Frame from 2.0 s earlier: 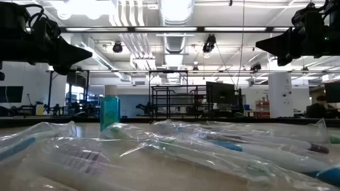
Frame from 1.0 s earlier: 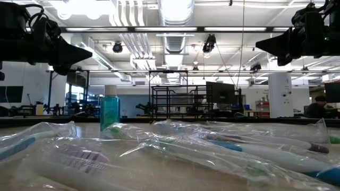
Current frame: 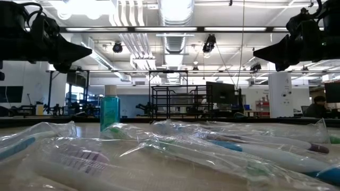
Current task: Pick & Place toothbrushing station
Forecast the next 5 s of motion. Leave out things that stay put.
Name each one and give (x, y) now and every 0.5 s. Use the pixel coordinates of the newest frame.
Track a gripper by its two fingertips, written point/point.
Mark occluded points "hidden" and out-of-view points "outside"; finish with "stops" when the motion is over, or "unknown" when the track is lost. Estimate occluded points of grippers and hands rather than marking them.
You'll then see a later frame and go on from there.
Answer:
robot's right gripper: (253, 53)/(253, 53) (253, 32)/(253, 32) (272, 16)/(272, 16) outside outside outside outside outside outside outside outside

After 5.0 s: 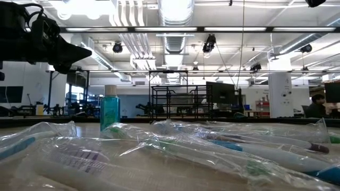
teal mouthwash bottle: hidden hidden hidden (288, 2) (287, 7) (286, 12) (285, 21) (286, 40) (278, 45) (239, 32) (202, 39)
robot's right gripper: outside outside outside outside outside outside (308, 11)/(303, 17) (307, 32)/(301, 37) (293, 28)/(290, 33) (245, 19)/(245, 22) (205, 25)/(205, 27)

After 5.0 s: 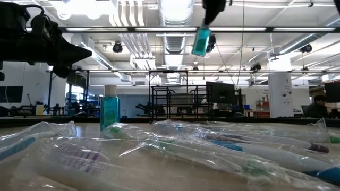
teal mouthwash bottle: (202, 39) (181, 60) (180, 72) (179, 83) (177, 89) (176, 93) (175, 98) (174, 101) (175, 104) stops
robot's right gripper: (205, 25)/(205, 27) (184, 46)/(184, 48) (182, 54)/(182, 56) (180, 67)/(180, 67) (178, 80)/(178, 80) (178, 87)/(179, 87) (177, 87)/(177, 88) (174, 87)/(174, 87) (176, 90)/(176, 90) (175, 92)/(175, 92) (174, 93)/(175, 93)

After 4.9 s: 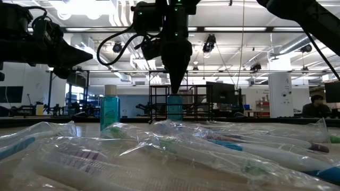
robot's left gripper: (89, 62)/(89, 61) (89, 62)/(89, 61) (89, 62)/(89, 61) (90, 63)/(90, 63) (90, 62)/(90, 62) (90, 61)/(90, 61) (94, 37)/(94, 37) (113, 39)/(113, 39) (120, 48)/(119, 46) (117, 64)/(112, 57) (115, 78)/(108, 73)
robot's right gripper: (174, 93)/(174, 93) (174, 87)/(174, 87) (177, 69)/(177, 71) outside outside outside (255, 16)/(255, 16) (257, 12)/(256, 13) (252, 20)/(251, 21) stops

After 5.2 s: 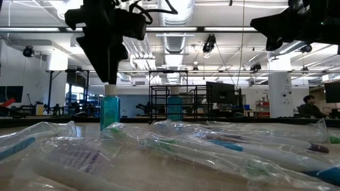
teal mouthwash bottle: (110, 110) (110, 110) (110, 110) (110, 110) (111, 106) (107, 61) (92, 62) (98, 49) (158, 27) (172, 49) (186, 71)
robot's left gripper: (113, 83)/(106, 80) (116, 88)/(109, 86) (117, 90)/(109, 88) (116, 89)/(111, 88) (116, 81)/(112, 80) (102, 43)/(98, 40) (83, 48)/(78, 43) (90, 38)/(86, 32) (150, 15)/(149, 11) (178, 43)/(177, 40) (179, 58)/(179, 57)

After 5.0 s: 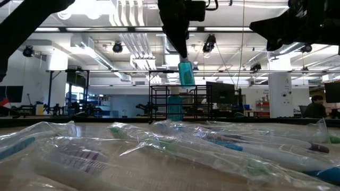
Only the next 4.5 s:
teal mouthwash bottle: (186, 71) (182, 80) (183, 94) (184, 103) stops
robot's left gripper: (179, 58)/(179, 57) (176, 66)/(175, 65) (179, 77)/(178, 77) (180, 87)/(179, 87) (181, 92)/(179, 92) (186, 90)/(184, 90) (184, 89)/(182, 89) (180, 78)/(178, 77) (160, 29)/(159, 28) (112, 45)/(112, 45)

